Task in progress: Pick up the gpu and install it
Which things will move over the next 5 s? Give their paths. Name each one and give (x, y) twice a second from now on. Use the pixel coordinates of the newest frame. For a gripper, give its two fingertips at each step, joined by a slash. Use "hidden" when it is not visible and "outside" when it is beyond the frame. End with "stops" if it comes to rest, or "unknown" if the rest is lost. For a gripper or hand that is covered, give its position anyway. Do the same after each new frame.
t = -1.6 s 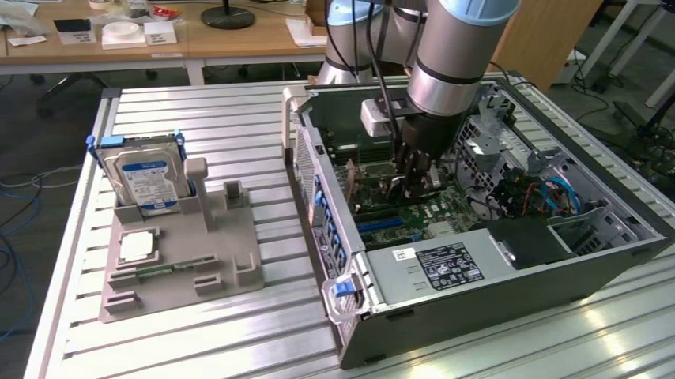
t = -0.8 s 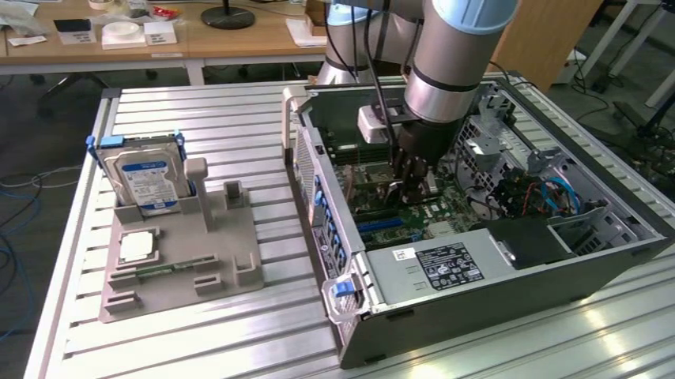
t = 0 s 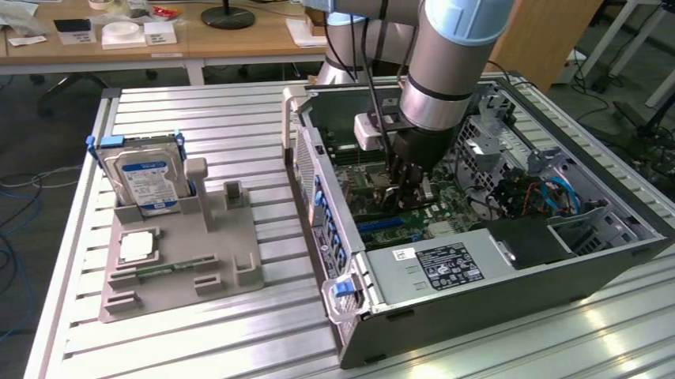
gripper: (393, 203)/(397, 212) (392, 204)/(396, 214) (391, 206)/(396, 215) (390, 208)/(394, 217) (388, 209)/(392, 218) stops

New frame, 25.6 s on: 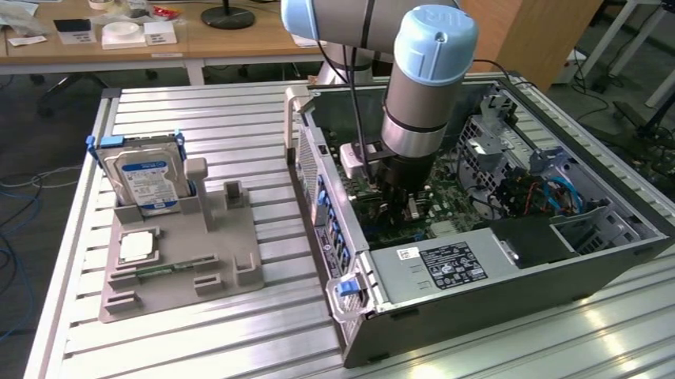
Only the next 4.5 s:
gripper: (387, 218)/(391, 227) (387, 218)/(391, 227) (387, 218)/(391, 227) (386, 214)/(392, 230) (387, 210)/(395, 225) (390, 203)/(398, 219) (394, 195)/(401, 211) (395, 191)/(403, 207) (397, 195)/(401, 203) (399, 199)/(399, 199)

